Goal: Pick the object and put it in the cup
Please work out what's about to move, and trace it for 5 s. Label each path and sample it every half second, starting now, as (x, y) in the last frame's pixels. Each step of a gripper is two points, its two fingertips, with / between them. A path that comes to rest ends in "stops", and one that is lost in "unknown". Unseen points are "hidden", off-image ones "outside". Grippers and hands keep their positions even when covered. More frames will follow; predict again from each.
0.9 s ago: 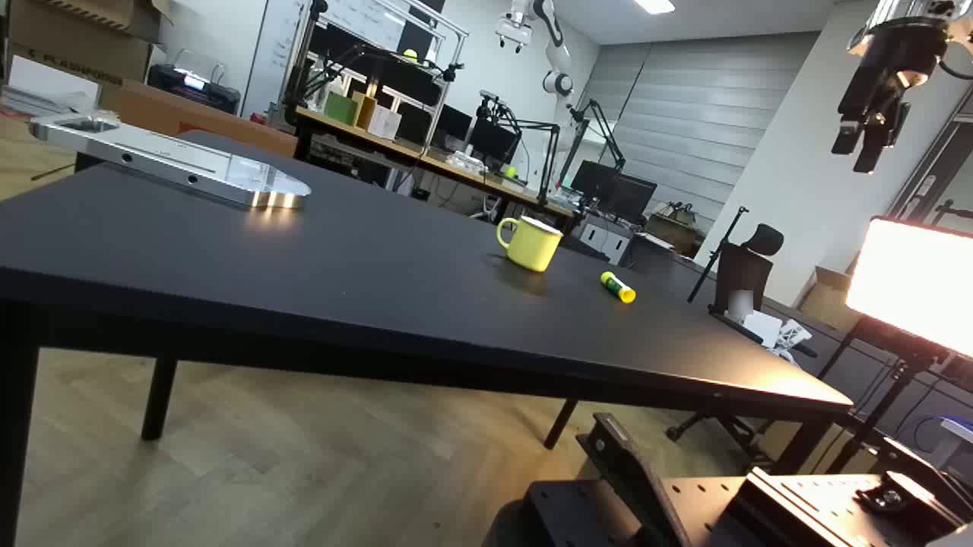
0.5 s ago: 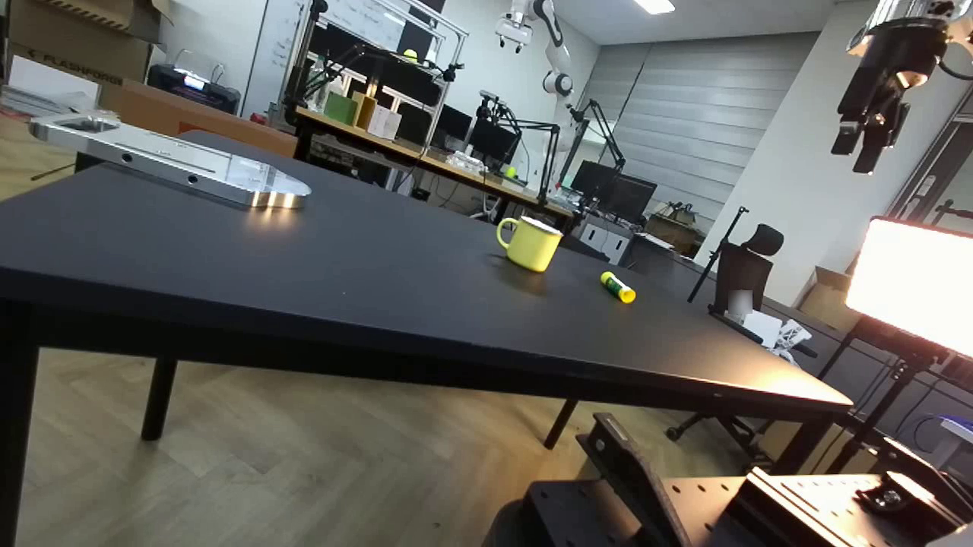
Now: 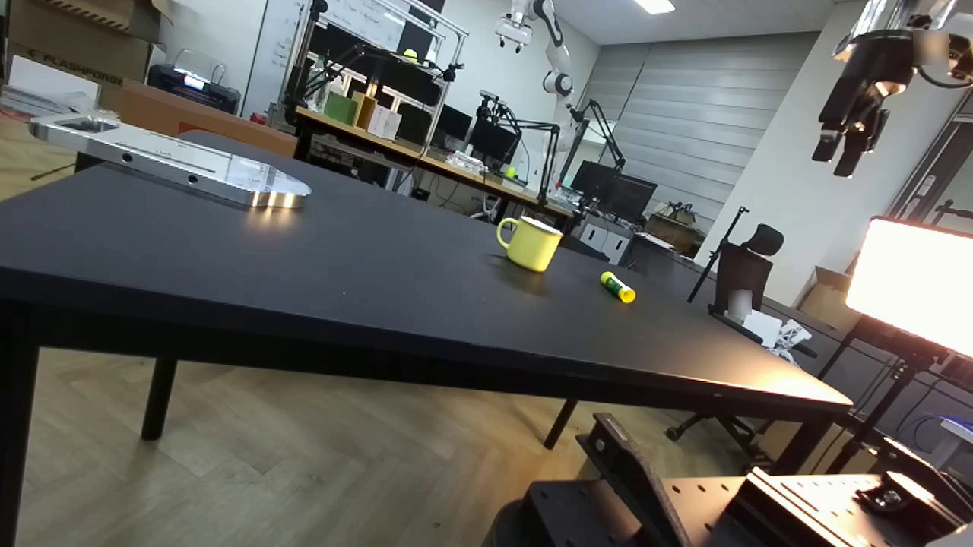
green and yellow glue stick: (617, 287) (617, 287) (617, 287) (617, 287) (617, 287) (617, 287) (617, 287) (613, 271) (606, 245) (598, 218) (590, 194)
gripper: (841, 175)/(821, 162) (749, 193)/(728, 183) (689, 206)/(662, 195) (660, 237)/(631, 226) (657, 239)/(628, 229) (649, 275)/(621, 263) (630, 292)/(603, 279) (622, 300)/(608, 294) (627, 282)/(612, 277) (615, 232)/(599, 223) (608, 180)/(594, 169)

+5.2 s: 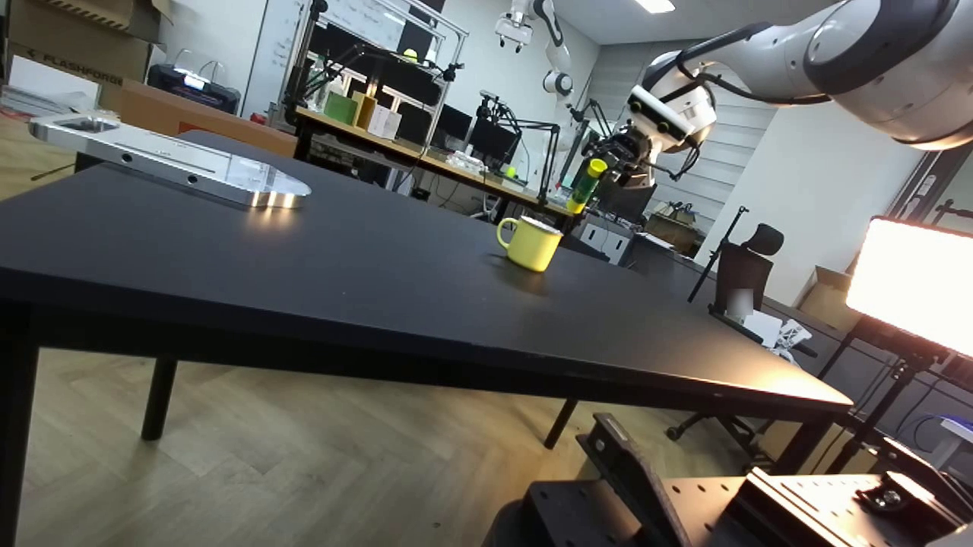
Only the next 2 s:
green and yellow glue stick: (587, 185) (557, 205) (543, 223) (540, 232) (538, 240)
gripper: (600, 179)/(585, 168) (570, 197)/(557, 185) (552, 217)/(541, 204) (565, 219)/(541, 194) (620, 168)/(588, 131)

